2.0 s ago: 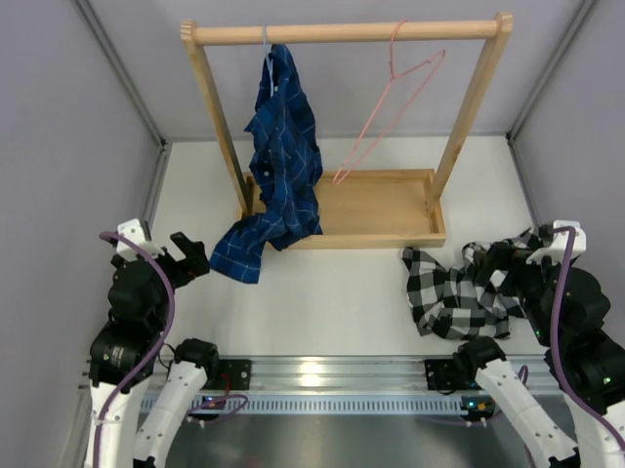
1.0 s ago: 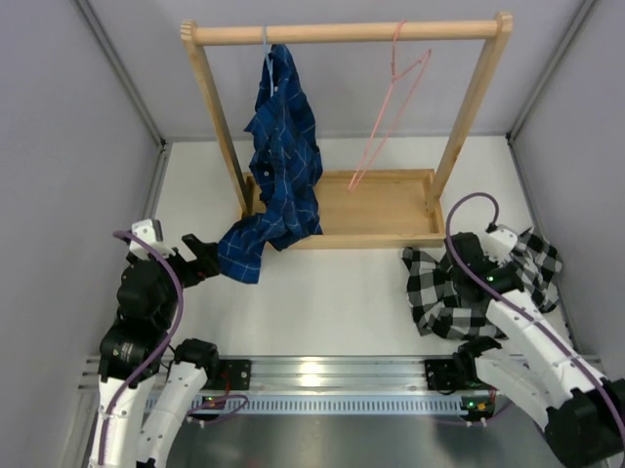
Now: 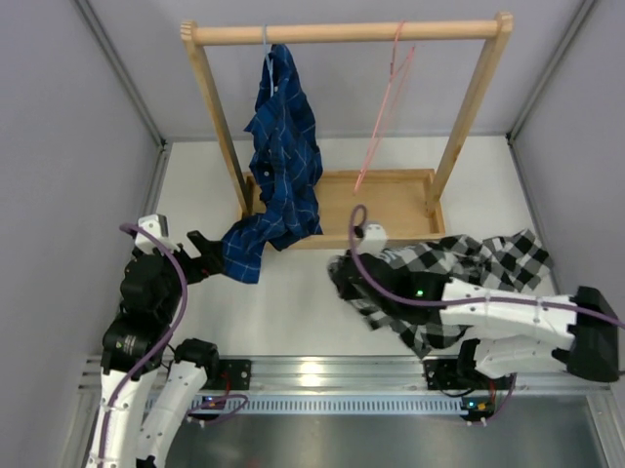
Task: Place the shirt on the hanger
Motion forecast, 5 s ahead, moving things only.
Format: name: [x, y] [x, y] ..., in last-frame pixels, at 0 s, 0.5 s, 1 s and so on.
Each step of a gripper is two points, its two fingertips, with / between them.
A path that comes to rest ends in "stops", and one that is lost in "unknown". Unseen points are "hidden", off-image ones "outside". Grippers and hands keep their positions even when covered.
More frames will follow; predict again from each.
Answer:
black and white checkered shirt: [441, 285] [352, 297] [352, 297] [352, 295] [353, 285] [358, 279] [359, 283] stops
robot's left gripper: [184, 251]/[219, 242] [170, 254]/[206, 243] [180, 252]/[215, 242] [184, 252]/[219, 242] [270, 233]/[296, 235] [367, 271]/[400, 295] [381, 284]/[415, 304] [296, 271]/[331, 274] [269, 273]/[304, 273] [278, 278]/[315, 284] [281, 280]/[318, 288]
robot's right gripper: [333, 277]/[334, 277] [283, 277]/[316, 263] [366, 256]/[395, 247] [373, 266]/[373, 266] [389, 220]/[390, 220] [403, 220]/[404, 220] [388, 227]/[389, 227] [335, 260]/[353, 251] [372, 277]/[386, 272] [371, 277]/[383, 273] [371, 272]/[381, 268]

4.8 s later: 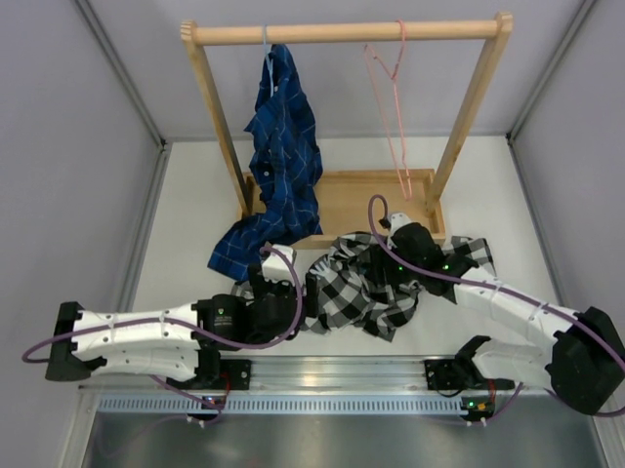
pink wire hanger: [393, 106] [389, 106] [406, 107] [388, 105] [386, 107] [385, 105] [382, 103] [387, 106] stops
robot's left gripper: [280, 279]/[317, 287] [281, 281]/[318, 289] [274, 275]/[310, 281] [294, 222]/[333, 241] [300, 230]/[340, 248] [285, 247]/[323, 261] [282, 250]/[319, 263] [282, 252]/[319, 265] [302, 206]/[346, 224] [374, 223]/[394, 263] [396, 243]/[403, 262]
robot's right gripper: [369, 275]/[387, 269] [366, 279]/[372, 277] [368, 241]/[369, 240] [407, 183]/[407, 182] [386, 287]/[408, 286] [405, 278]/[423, 285] [403, 293]/[421, 301] [396, 296]/[403, 299] [407, 211]/[408, 211] [412, 258]/[413, 257] [414, 268]/[414, 267]

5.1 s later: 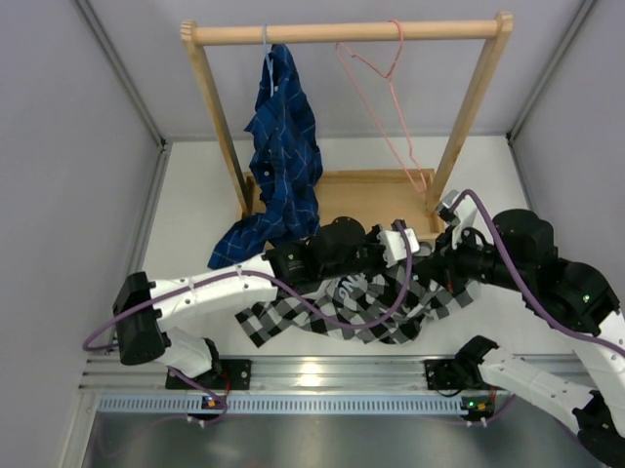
black and white checkered shirt: [363, 296] [359, 291] [355, 287] [361, 229] [380, 265] [383, 311] [381, 311] [381, 311] [381, 311] [375, 276] [371, 276]
robot's left gripper: [401, 253]/[401, 255] [393, 223]/[394, 223] [383, 213]/[384, 213] [315, 180]/[316, 180] [340, 232]/[340, 233] [348, 269]/[349, 269] [347, 263]/[347, 263] [349, 264]/[350, 264] [350, 267]/[350, 267] [325, 244]/[325, 244] [361, 255]/[362, 255]
robot's right gripper: [415, 266]/[416, 266] [397, 286]/[420, 273] [399, 288]/[400, 288] [410, 177]/[411, 176] [423, 202]/[424, 202] [410, 281]/[423, 276] [409, 275]/[428, 274] [411, 282]/[424, 282] [411, 287]/[415, 287] [402, 216]/[402, 216] [452, 205]/[453, 205]

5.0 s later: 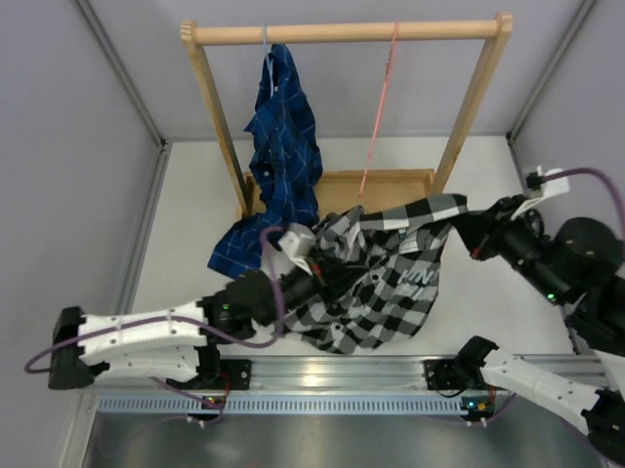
black and white checkered shirt: [371, 276] [357, 299] [350, 303] stops
pink wire hanger: [381, 105] [382, 105] [386, 105] [381, 104] [383, 104] [383, 105] [385, 105] [384, 104] [388, 104] [391, 105] [394, 105]
robot's left gripper: [366, 264]/[366, 264] [336, 273]/[368, 286] [346, 262]/[365, 273] [353, 269]/[368, 280] [356, 278]/[366, 283] [367, 290]/[369, 291] [339, 264]/[339, 264] [332, 269]/[332, 269] [333, 281]/[333, 281] stops
robot's right gripper: [449, 213]/[450, 213] [437, 257]/[438, 257] [441, 254]/[442, 254] [437, 251]/[438, 251] [431, 245]/[432, 245] [430, 245]/[431, 245] [404, 248]/[439, 243] [363, 166]/[403, 164] [355, 124]/[394, 121] [386, 123]/[399, 121] [400, 135]/[406, 135]

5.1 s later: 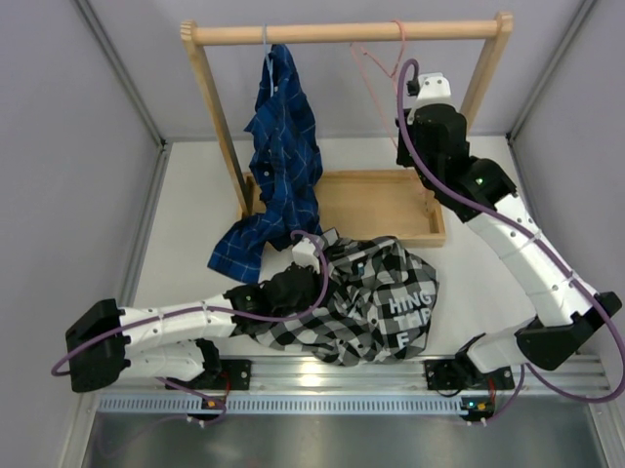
black and white checkered shirt: [350, 302] [350, 302] [349, 302] [346, 298] [346, 297] [346, 298] [346, 298] [344, 292] [342, 283] [337, 286] [338, 279]
pink wire hanger: [394, 105] [408, 96] [421, 98] [453, 214] [435, 292] [429, 293] [433, 286] [415, 272] [401, 253] [391, 268] [396, 264]
robot's left gripper: [337, 284]/[337, 284] [337, 285]/[337, 285] [337, 283]/[337, 283] [331, 252]/[331, 252] [343, 243]/[343, 243] [344, 255]/[344, 255] [345, 258]/[345, 258] [358, 265]/[358, 265] [375, 260]/[375, 260] [388, 274]/[388, 274] [381, 251]/[382, 253]
robot's right gripper: [401, 137]/[406, 137] [411, 130]/[412, 130] [417, 117]/[418, 117] [469, 259]/[470, 258] [453, 317]/[453, 317] [450, 310]/[451, 310] [451, 309]/[452, 308] [421, 306]/[421, 305] [418, 273]/[419, 272] [405, 287]/[405, 287] [410, 284]/[410, 283]

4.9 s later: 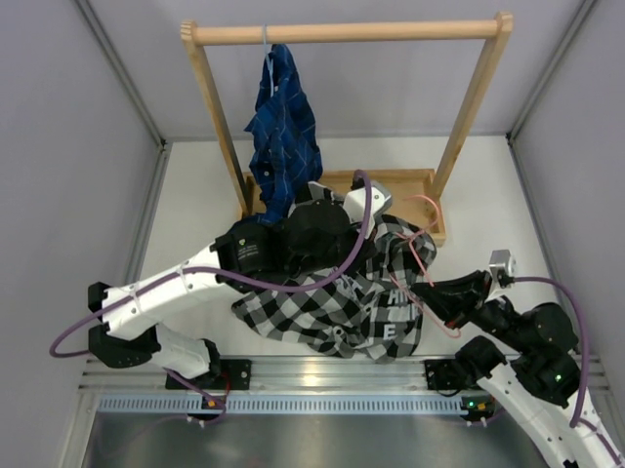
black and white checkered shirt: [339, 279] [334, 280] [334, 283] [336, 292] [336, 296] [335, 300] [332, 300] [324, 292] stops
pink wire hanger: [396, 264] [396, 262] [397, 263] [393, 272] [392, 284] [388, 290] [373, 268] [354, 222] [359, 222] [356, 223] [338, 239]
robot's left gripper: [375, 250]/[375, 250] [379, 244]/[399, 290] [353, 183]/[363, 230] [383, 227]/[369, 271] [386, 253]/[378, 274] [375, 281]/[374, 282] [351, 258]/[351, 259] [339, 232]/[340, 233] [345, 231]/[345, 232] [346, 228]/[347, 229] [313, 251]/[314, 252]
robot's right gripper: [412, 284]/[413, 283] [409, 282]/[410, 281] [411, 281]/[411, 280] [407, 294]/[407, 293] [409, 308]/[409, 307] [411, 313]/[411, 312] [433, 291]/[456, 263] [397, 276]/[410, 269] [376, 270]/[386, 269] [383, 258]/[383, 258] [407, 222]/[407, 222]

